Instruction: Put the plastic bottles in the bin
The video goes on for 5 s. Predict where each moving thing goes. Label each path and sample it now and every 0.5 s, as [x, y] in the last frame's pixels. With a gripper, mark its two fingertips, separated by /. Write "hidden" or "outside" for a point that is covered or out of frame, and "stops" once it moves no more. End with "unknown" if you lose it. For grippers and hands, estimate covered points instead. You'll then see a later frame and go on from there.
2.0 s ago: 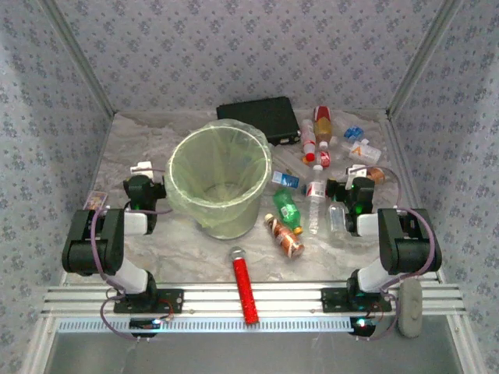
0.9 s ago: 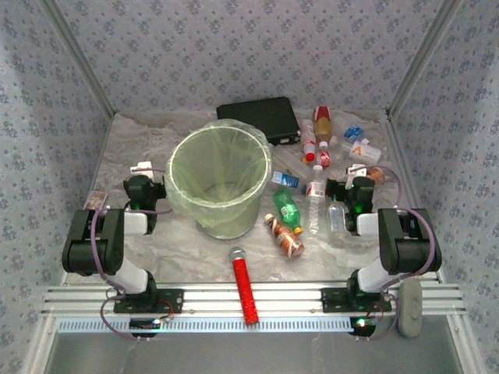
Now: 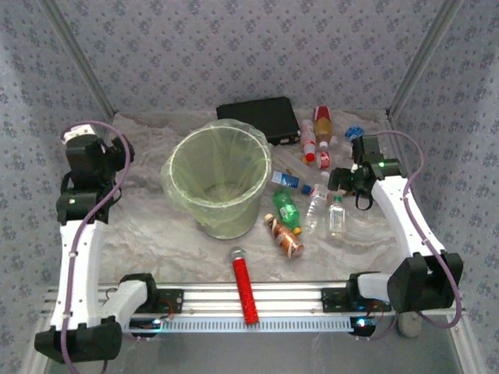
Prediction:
bin with green liner: [219, 178] [220, 178] [221, 178] [221, 178] [223, 177] [228, 175] [233, 174] [242, 174] [249, 176] stops
small clear bottle with green neck band: [337, 216] [338, 216] [339, 214] [340, 207] [334, 180] [292, 136] [239, 151] [244, 170] [251, 178] hidden hidden
green bottle with yellow cap: [287, 210] [287, 210] [287, 210] [287, 210] [287, 210] [287, 210] [288, 210] [292, 210] [298, 210] stops
left gripper: [95, 153]/[123, 140] [170, 182]/[173, 160] [176, 179]/[178, 167] [176, 175]/[178, 171] [177, 175]/[179, 170] [183, 174]/[184, 169] [189, 175]/[190, 171] [199, 177]/[200, 172] [204, 178]/[206, 174] stops
right gripper: [331, 185]/[364, 191] [326, 208]/[356, 216] [327, 210]/[352, 216] [330, 205]/[350, 210] [325, 180]/[345, 184] [282, 143]/[304, 142] [233, 158]/[253, 152] [235, 176]/[254, 170] [249, 182]/[271, 177] [291, 162]/[322, 163] [311, 177]/[345, 183]

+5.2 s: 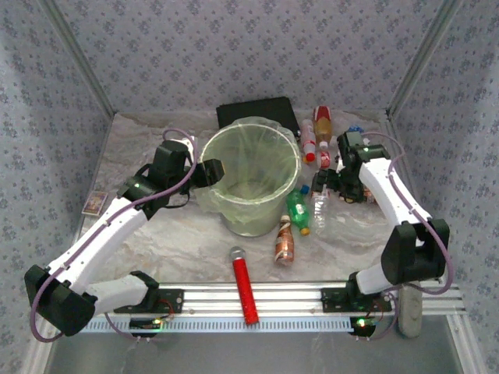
clear water bottle with red and white label: [320, 204] [323, 201] [326, 198] [323, 173] [303, 131] [258, 153] [248, 160] [247, 164] [246, 178] [246, 189] [245, 189]
right gripper: [313, 192]/[347, 200] [315, 192]/[343, 198] [317, 192]/[340, 196] [312, 172]/[333, 175] [290, 137]/[316, 138] [245, 158]/[268, 154] [235, 166]/[257, 161] [235, 174]/[257, 168] [235, 189]/[257, 183] [231, 189]/[260, 183] [249, 176]/[284, 172]

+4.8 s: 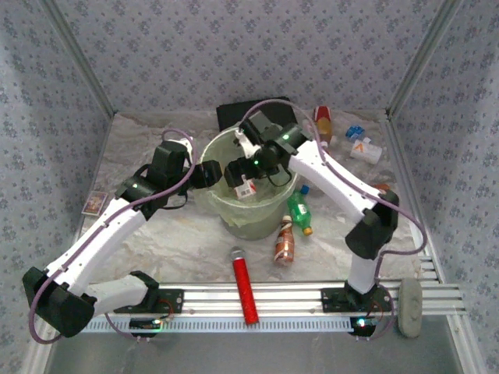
green bottle with yellow cap: [299, 210] [299, 210] [299, 210] [300, 211] [302, 211] [307, 211] [331, 166] [303, 134] [255, 150] [246, 177] [238, 194]
right gripper: [228, 178]/[262, 172] [281, 172]/[316, 173] [307, 184]/[339, 191] [295, 200]/[323, 208] [292, 206]/[316, 212] [299, 206]/[319, 211] [321, 158]/[342, 162] [290, 131]/[316, 132] [243, 150]/[266, 144] [234, 174]/[256, 168] [227, 178]/[256, 174]

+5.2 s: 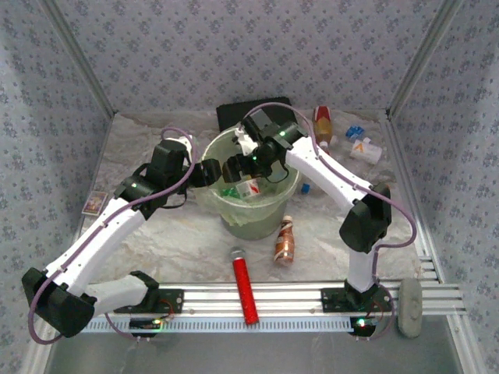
brown coffee bottle: [285, 242] [285, 242] [285, 242] [285, 242] [285, 242] [290, 242] [305, 225] [288, 205] [271, 185] [254, 164] [259, 173]
right gripper: [225, 175]/[258, 171] [265, 149]/[302, 145] [311, 175]/[347, 183] [297, 212]/[328, 221] [276, 242]/[304, 250] [281, 244]/[302, 250] [295, 225]/[315, 231] [278, 207]/[298, 208] [261, 189]/[281, 186] [244, 171]/[264, 164] [239, 172]/[265, 165]

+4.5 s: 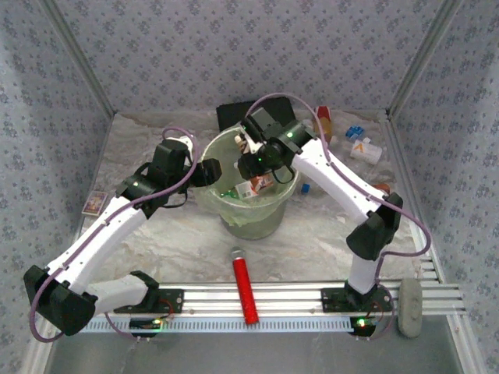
brown coffee bottle: [254, 164] [259, 173] [264, 181] [267, 186] stops
brown coffee bottle: [366, 194] [366, 194] [366, 194] [366, 194] [366, 194] [365, 193] [364, 190] [363, 188] [363, 189] [361, 166] [340, 155]
right gripper: [244, 171]/[264, 164] [239, 172]/[265, 165] [234, 172]/[266, 165] [255, 169]/[288, 168] [315, 160]/[342, 173] [364, 155]/[384, 181] [368, 168]/[379, 196] [367, 175]/[375, 202] [369, 177]/[374, 198] [367, 153]/[376, 171] [342, 144]/[354, 157]

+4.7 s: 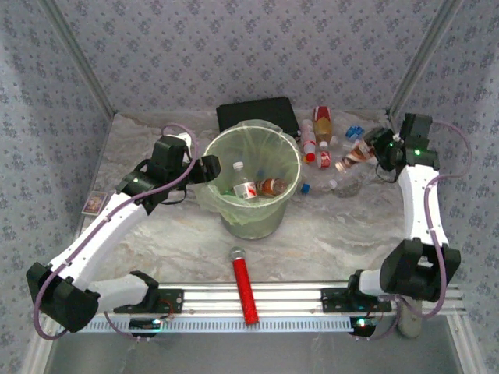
brown coffee bottle: [359, 151] [326, 158] [293, 165] [260, 171] [259, 188] [258, 192] stops
right gripper: [365, 139]/[375, 156] [326, 148]/[339, 158] [287, 158]/[304, 160] [249, 168]/[268, 162] [247, 184]/[267, 179] [242, 187]/[267, 182] [243, 175]/[276, 171] [283, 145]/[320, 147] [334, 139]/[362, 154] [356, 148]/[375, 172] [354, 154]/[370, 177]

